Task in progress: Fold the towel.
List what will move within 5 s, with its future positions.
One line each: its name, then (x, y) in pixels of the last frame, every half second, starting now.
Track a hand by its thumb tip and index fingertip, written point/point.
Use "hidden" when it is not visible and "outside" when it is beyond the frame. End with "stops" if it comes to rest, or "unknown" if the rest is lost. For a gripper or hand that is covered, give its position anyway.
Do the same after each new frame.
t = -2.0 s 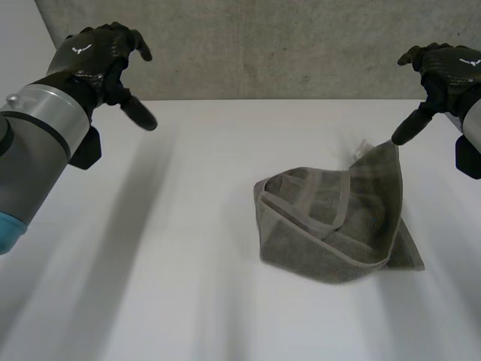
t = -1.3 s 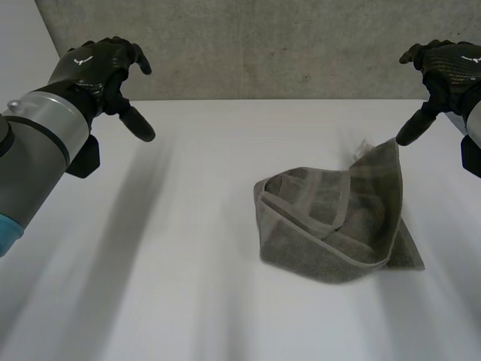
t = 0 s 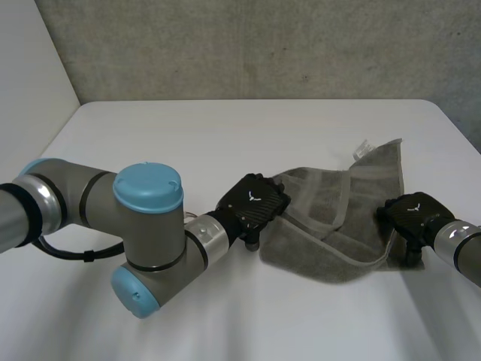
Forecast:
gray towel: (337, 218) (342, 221) (319, 120) (296, 88) (272, 55) (229, 139) (214, 161) (212, 162) (212, 163) (213, 163) (219, 164)
left hand: (253, 247)/(277, 214) (256, 238)/(273, 214) (156, 47)/(171, 15) outside outside (141, 199)/(148, 185) (129, 192)/(135, 178) (125, 190)/(131, 176) stops
right hand: (410, 264)/(380, 217) (406, 249)/(383, 224) (425, 45)/(412, 23) outside outside (321, 231)/(290, 185) (287, 219)/(262, 162) (280, 211)/(259, 162) (282, 204)/(263, 171) (288, 200)/(271, 178) (308, 209)/(290, 180)

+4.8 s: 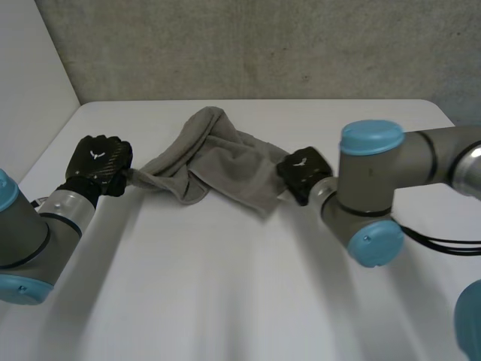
gray towel: (216, 163) (224, 164) (227, 165) stops
right hand: (301, 202)/(284, 180) (318, 218)/(299, 180) (318, 224)/(300, 187) (314, 222)/(298, 187) (311, 216)/(296, 183) (309, 214)/(293, 185) (311, 206)/(297, 177) (312, 219)/(296, 187) (311, 219)/(295, 189) (310, 215)/(294, 187) (313, 199)/(298, 171)

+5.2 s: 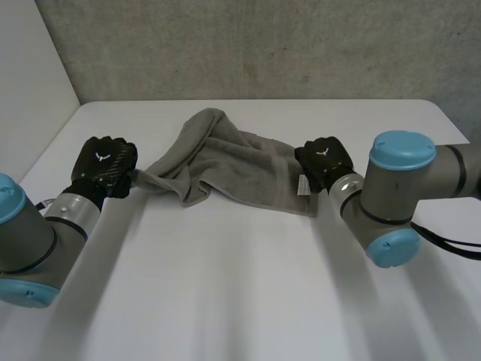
gray towel: (229, 165) (229, 165) (229, 164) (217, 160) (205, 156) (202, 155) (228, 143) (248, 96) (259, 26) (245, 121) (235, 178)
left hand: (125, 190)/(133, 175) (125, 191)/(133, 176) (125, 191)/(133, 176) (123, 177)/(128, 163) (120, 163)/(123, 150) (121, 163)/(124, 151) (100, 117)/(107, 93) outside outside outside (98, 162)/(100, 151)
right hand: (315, 190)/(301, 162) (328, 222)/(316, 188) (327, 219)/(313, 185) (288, 210)/(275, 180) (250, 202)/(236, 175) (236, 193)/(227, 171) (315, 144)/(301, 119) outside outside outside (310, 221)/(300, 200)

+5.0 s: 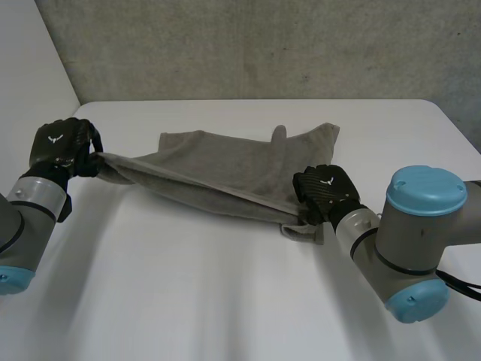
gray towel: (235, 178) (232, 178) (222, 169) (199, 149) (229, 177) (233, 217) (225, 210) (224, 178) (217, 109) (196, 58) (247, 185)
left hand: (98, 162)/(100, 151) (92, 161)/(94, 149) (82, 147)/(84, 133) (62, 119)/(63, 102) (71, 111)/(77, 90) (108, 171)/(113, 157) (93, 153)/(99, 139) (73, 108)/(79, 91) (61, 71)/(67, 52) outside (113, 162)/(117, 149)
right hand: (310, 221)/(300, 200) (306, 226)/(293, 201) (304, 206)/(292, 183) (313, 141)/(307, 121) (358, 154)/(336, 132) (349, 221)/(329, 165) (355, 224)/(338, 176) (358, 170)/(344, 140) (362, 104)/(341, 79) (342, 67)/(330, 46) (339, 209)/(318, 181)

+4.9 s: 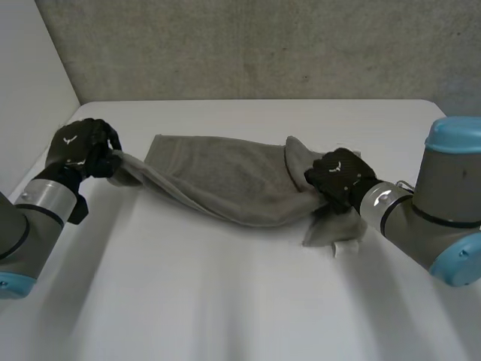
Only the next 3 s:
gray towel: (246, 185) (250, 186) (264, 195) (269, 199) (267, 196) (263, 191) (259, 185)
left hand: (115, 163)/(119, 150) (107, 159)/(112, 146) (106, 165)/(111, 152) (108, 169)/(112, 156) (106, 164)/(110, 150) (102, 153)/(106, 139) (97, 143)/(101, 128)
right hand: (334, 208)/(313, 184) (359, 217)/(334, 167) (393, 221)/(367, 163) (387, 269)/(360, 207) (378, 280)/(351, 227) (383, 249)/(359, 210) (389, 217)/(367, 193)

